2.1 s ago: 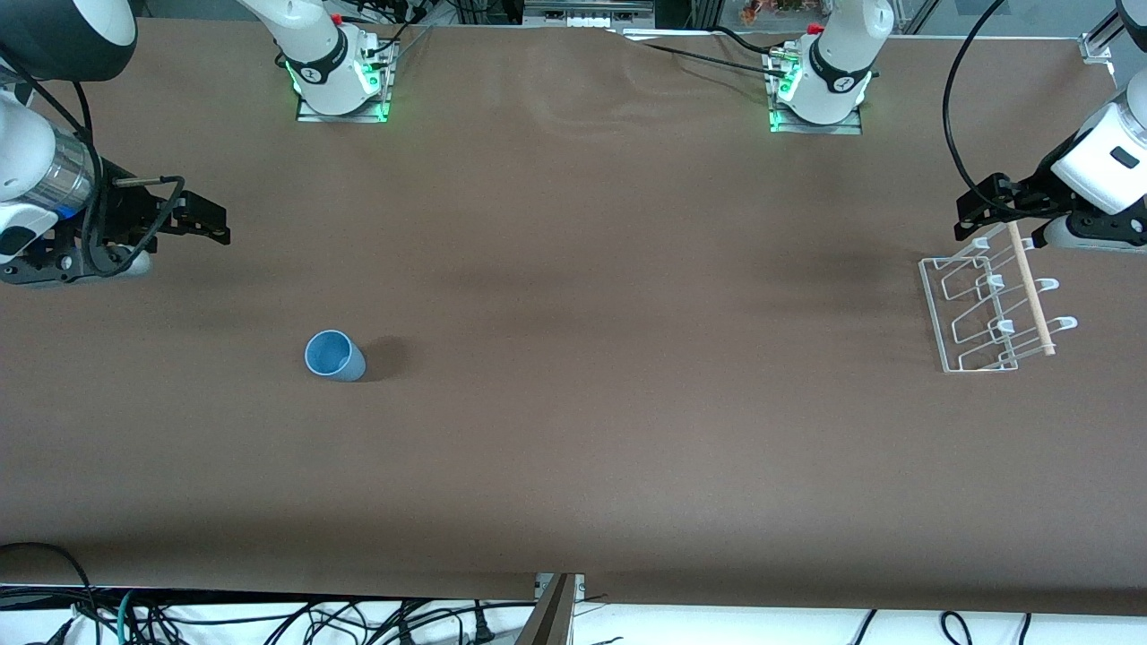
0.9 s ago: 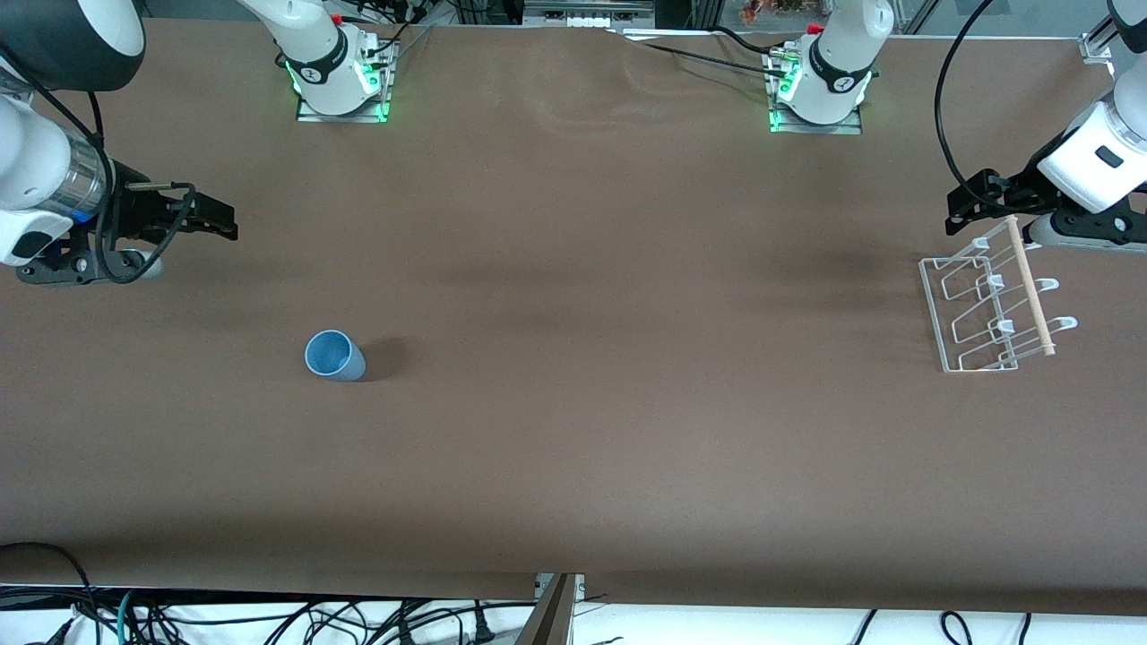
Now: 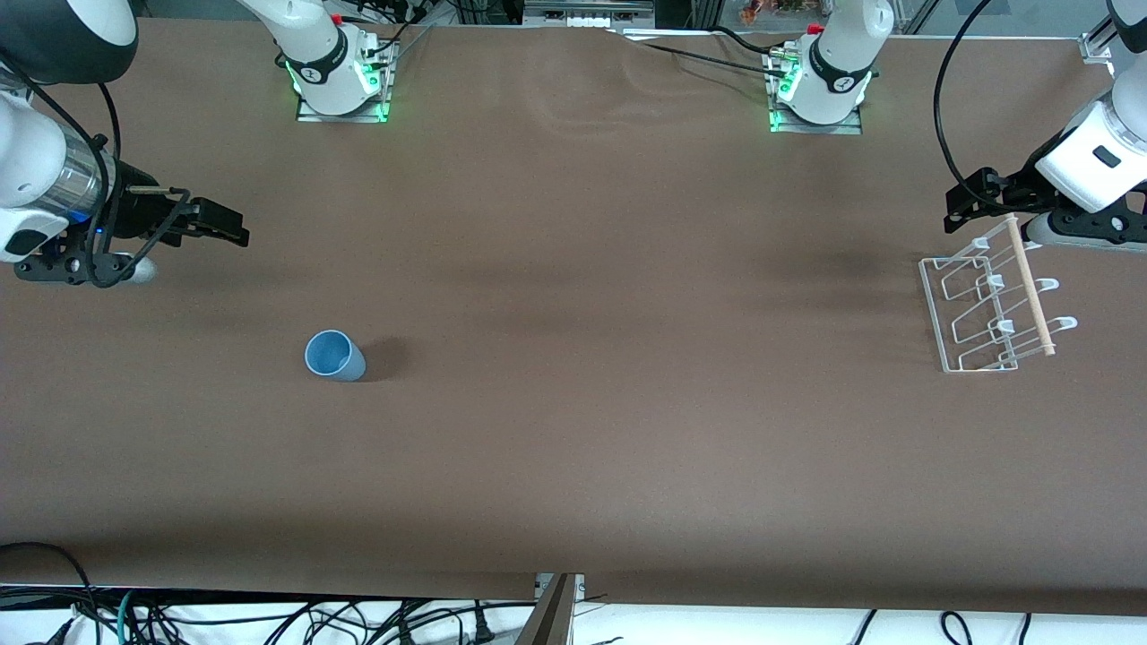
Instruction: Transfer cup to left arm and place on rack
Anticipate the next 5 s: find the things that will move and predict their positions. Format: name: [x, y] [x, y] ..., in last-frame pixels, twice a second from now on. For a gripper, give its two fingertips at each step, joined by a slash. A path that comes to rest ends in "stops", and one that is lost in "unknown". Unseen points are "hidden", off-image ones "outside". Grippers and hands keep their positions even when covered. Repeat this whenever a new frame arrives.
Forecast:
blue cup: [335, 355] [335, 355] [335, 355] [335, 355] [335, 355] [335, 355] [342, 352] [355, 347] [395, 336] [487, 313] [580, 289]
robot's left gripper: [948, 227]/[1018, 234] [948, 227]/[1018, 234] [947, 227]/[1017, 234] [947, 227]/[1017, 234] [947, 227]/[1017, 234] [947, 226]/[1017, 234] [947, 226]/[1017, 234] [947, 226]/[1017, 233] [893, 199]/[950, 225] [796, 210]/[825, 252] [723, 224]/[741, 283]
robot's right gripper: [182, 240]/[244, 240] [195, 259]/[255, 257] [229, 328]/[284, 316] [253, 367]/[304, 356] [272, 372]/[320, 363] [293, 365]/[324, 361] [323, 361]/[325, 361] [326, 355]/[328, 355] [365, 338]/[367, 338] [468, 294]/[470, 295] [572, 278]/[573, 279]

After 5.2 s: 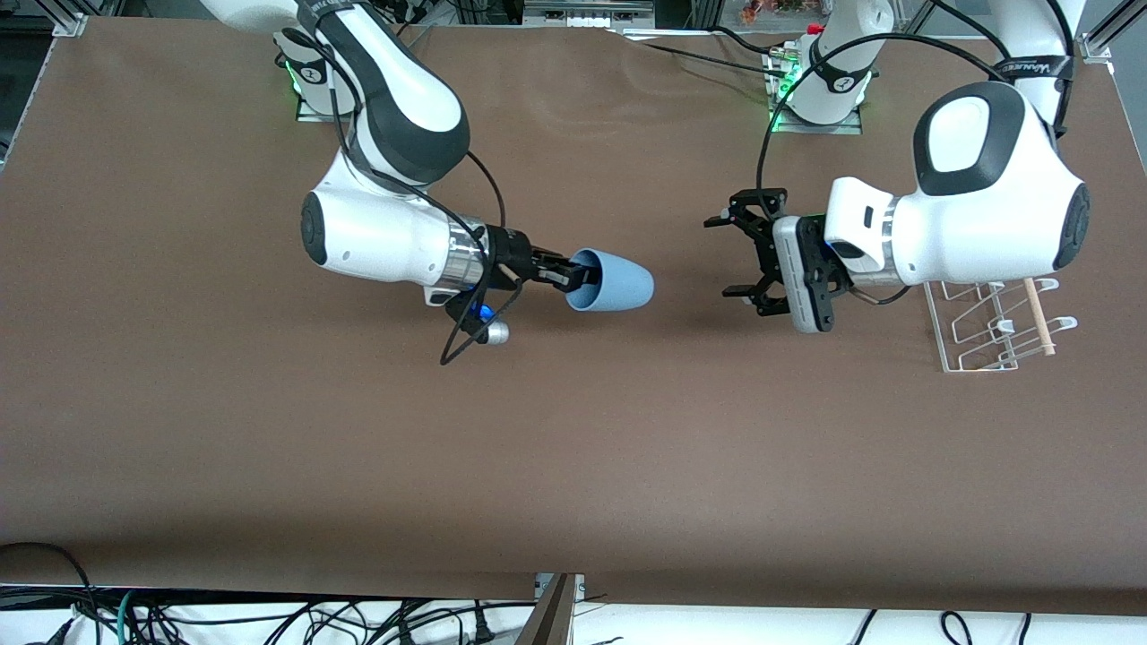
blue cup: [609, 281] [630, 277] [645, 275] [649, 276] [676, 272] [717, 265] [782, 260] [925, 258] [1054, 251] [1055, 279] [1049, 291]
robot's left gripper: [708, 225]/[725, 287] [679, 249]/[687, 313] [671, 253]/[676, 319] [643, 256]/[645, 306] [644, 257]/[647, 307] [659, 250]/[661, 301] [782, 233]/[784, 282] [939, 230]/[950, 279] [1037, 229]/[1064, 277] [1045, 255]/[1082, 294] [1013, 273]/[1043, 311]
robot's right gripper: [594, 275]/[596, 276] [622, 269]/[623, 270] [630, 270]/[631, 271] [636, 268]/[638, 269] [634, 267]/[641, 272] [549, 285]/[577, 312] [399, 330]/[439, 357] [287, 325]/[336, 349] [198, 260]/[253, 269] [159, 234]/[219, 238] [155, 235]/[217, 239]

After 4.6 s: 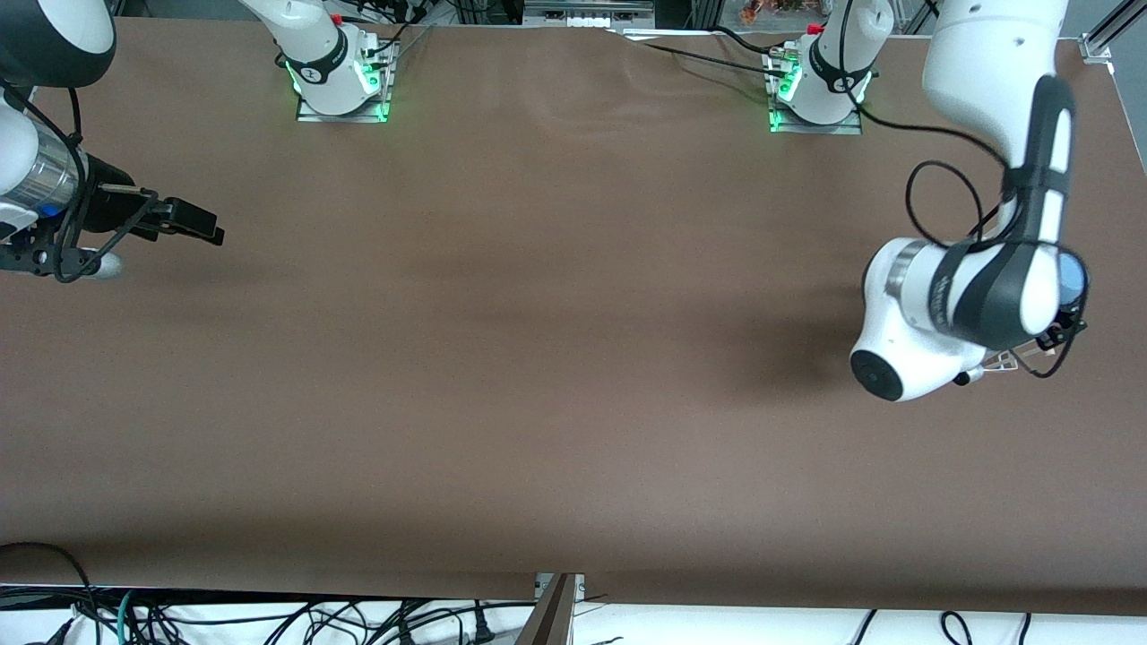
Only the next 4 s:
blue cup: [1056, 283] [1048, 293] [1041, 302] [1034, 310] [1030, 315] hidden hidden [982, 335] [982, 335]
robot's left gripper: [1041, 259]/[1078, 297] [1014, 274]/[1043, 312] [1033, 283]/[1063, 320] [1032, 287]/[1062, 323] [1030, 293]/[1059, 329] [1021, 290]/[1057, 336] [1009, 268]/[1055, 312] [1008, 215]/[1080, 251] [971, 214]/[1048, 240]
robot's right gripper: [159, 235]/[219, 239] [156, 235]/[217, 239] [148, 237]/[212, 240] [159, 243]/[222, 245] [160, 243]/[223, 245] [161, 243]/[225, 245] [153, 249]/[218, 252] [165, 253]/[232, 253] [160, 268]/[228, 267]

